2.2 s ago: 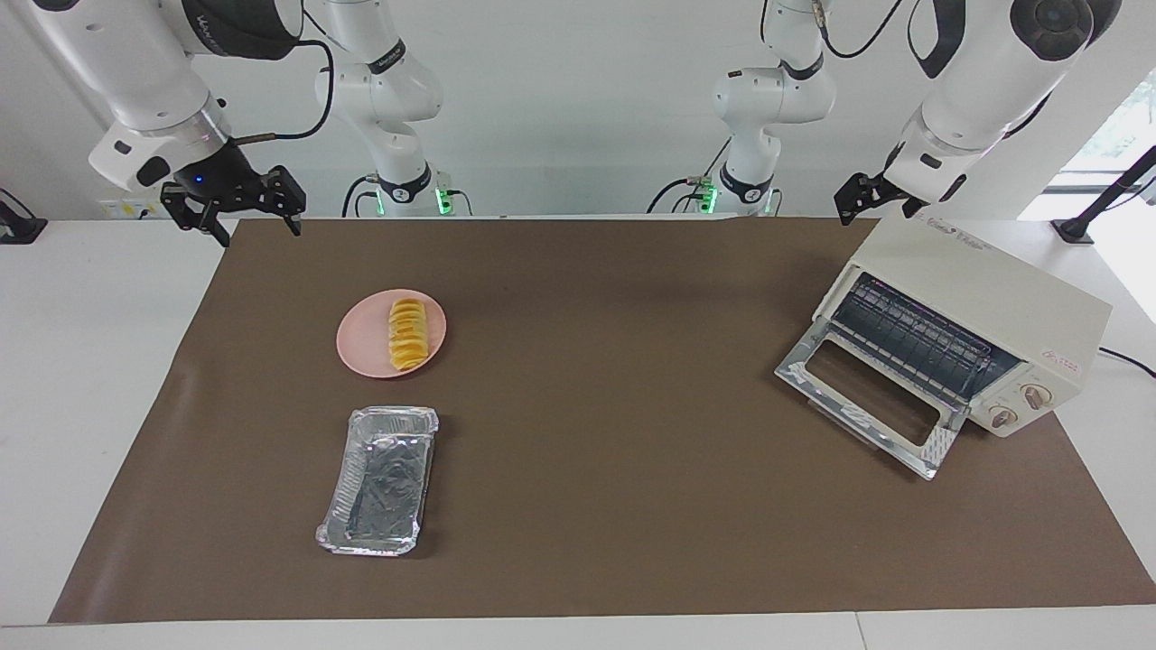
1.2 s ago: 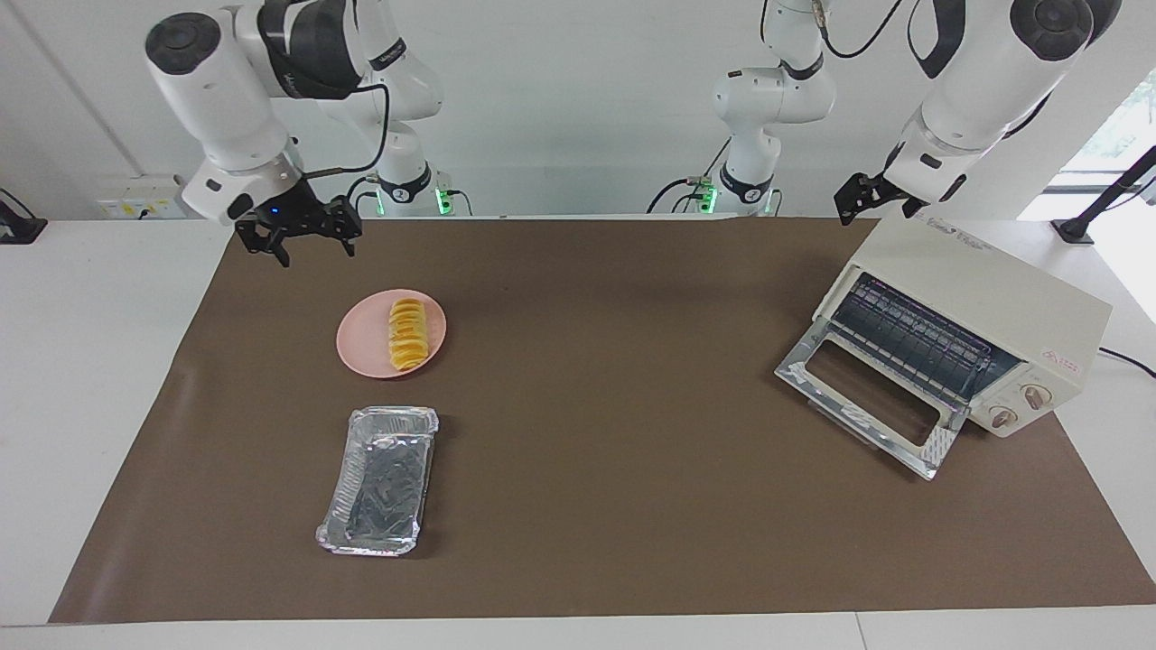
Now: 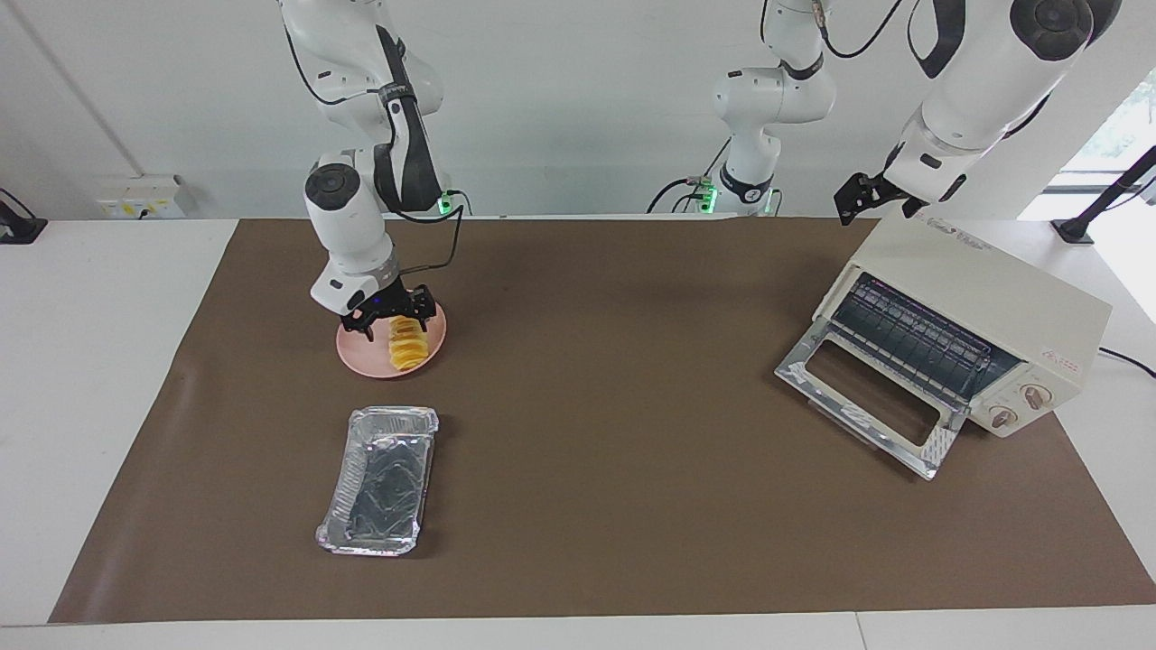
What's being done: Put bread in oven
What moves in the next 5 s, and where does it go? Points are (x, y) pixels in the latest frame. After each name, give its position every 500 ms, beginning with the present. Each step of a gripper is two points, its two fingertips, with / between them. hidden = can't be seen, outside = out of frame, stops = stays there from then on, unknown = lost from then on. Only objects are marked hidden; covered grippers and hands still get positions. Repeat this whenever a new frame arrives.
yellow bread loaf: (408, 334) (408, 334) (408, 333) (398, 331) (378, 362) (367, 428) (375, 471) (384, 486) (377, 493) stops
robot's right gripper: (374, 339)/(423, 330) (382, 350)/(429, 341) (398, 355)/(417, 352) (394, 347)/(402, 345) (373, 375)/(382, 373) (356, 460)/(365, 458) (365, 497)/(374, 496) (374, 508)/(386, 507) (347, 501)/(401, 498) (305, 497)/(365, 492) (313, 499)/(368, 492)

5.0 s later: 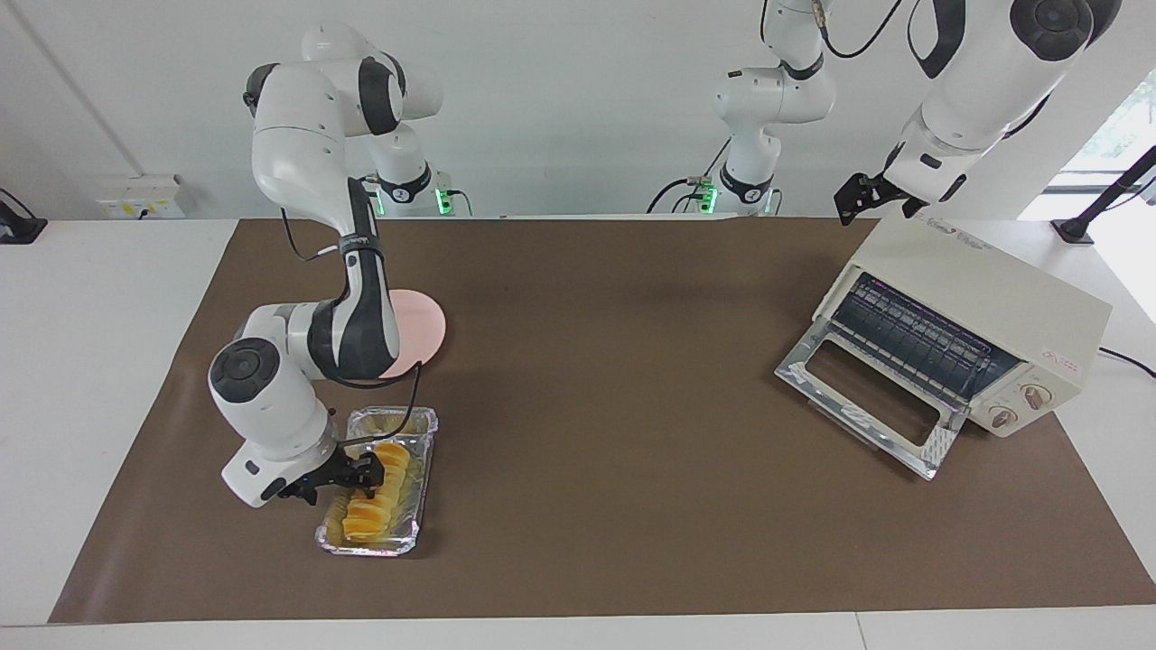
yellow bread loaf: (376, 491) (378, 489) (385, 484) (423, 461) (517, 419) (613, 396) (632, 391) stops
aluminium foil tray: (379, 478) (382, 478) (385, 473) (428, 450) (529, 408) (627, 387) (644, 381) stops
robot's left gripper: (849, 220)/(907, 212) (849, 220)/(907, 212) (849, 220)/(907, 212) (849, 220)/(907, 212) (849, 220)/(907, 212) (849, 220)/(907, 212) (849, 221)/(907, 214) (831, 238)/(892, 232) (705, 311)/(764, 313) (591, 372)/(644, 370) (595, 386)/(622, 384)
robot's right gripper: (315, 499)/(368, 492) (341, 494)/(356, 492) (348, 493)/(348, 493) (352, 466)/(353, 466) (480, 418)/(481, 418) (587, 391)/(588, 391) (608, 388)/(609, 388) (590, 385)/(617, 386) (499, 386)/(551, 395) (354, 377)/(412, 371) (230, 337)/(292, 328)

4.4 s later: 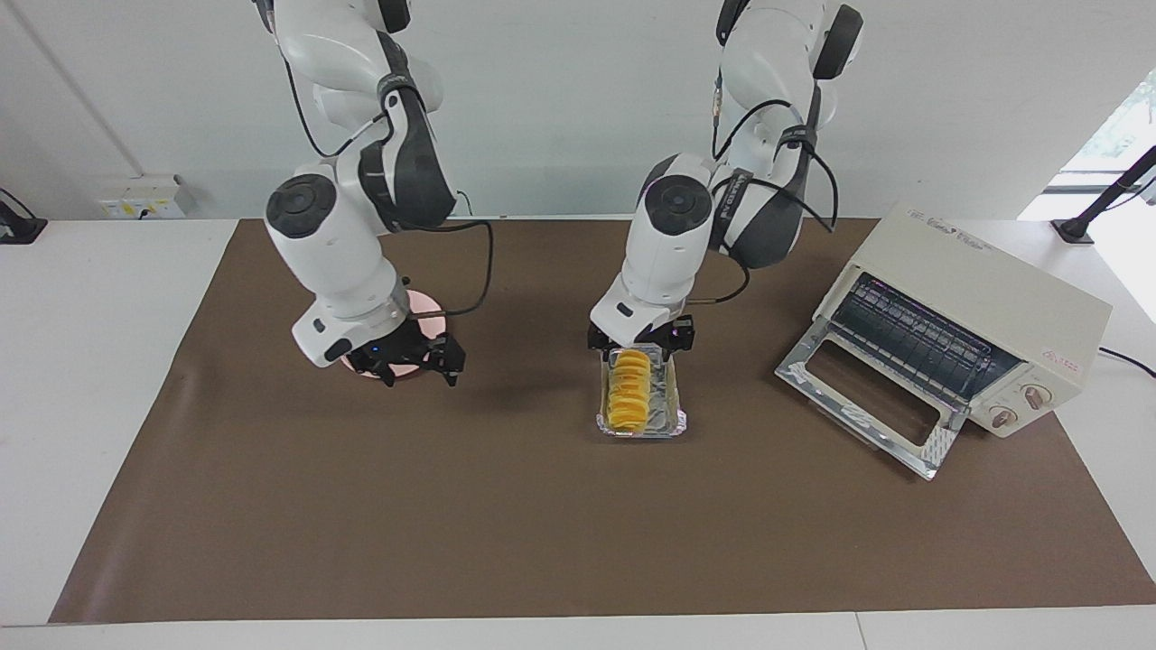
yellow bread loaf: (629, 390) (629, 389) (638, 388) (699, 387) (849, 385) (891, 358) (901, 346) stops
aluminium foil tray: (639, 379) (640, 380) (651, 381) (712, 384) (857, 381) (900, 354) (909, 344) stops
robot's left gripper: (608, 359)/(663, 359) (588, 385)/(628, 382) (610, 384)/(612, 384) (670, 387)/(672, 387) (837, 399)/(838, 397) (884, 368)/(885, 367) (888, 352)/(890, 351) (896, 343)/(897, 342) (890, 362)/(913, 345) (897, 377)/(942, 347) (881, 312)/(939, 296)
robot's right gripper: (394, 381)/(451, 381) (255, 354)/(315, 343) (220, 280)/(286, 272) (213, 239)/(281, 231) (206, 245)/(274, 238) (193, 243)/(260, 237) stops

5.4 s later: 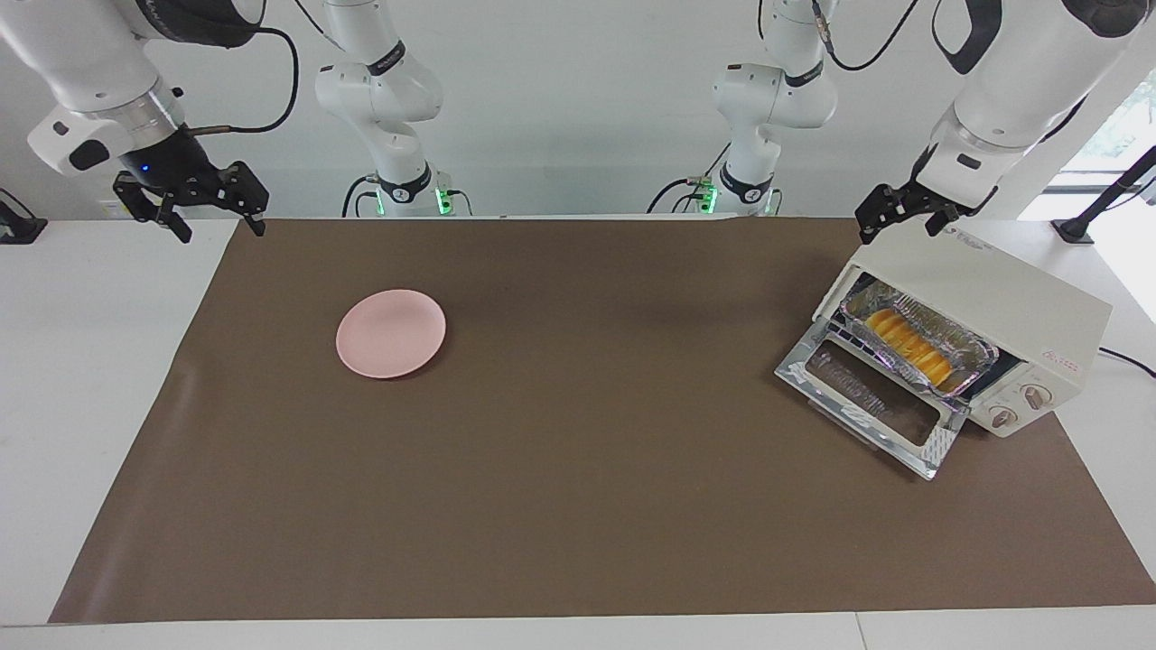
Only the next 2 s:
robot's left gripper: (870, 239)/(931, 231) (866, 202)/(928, 199) (852, 211)/(913, 209) (849, 222)/(909, 220) (842, 231)/(901, 229)

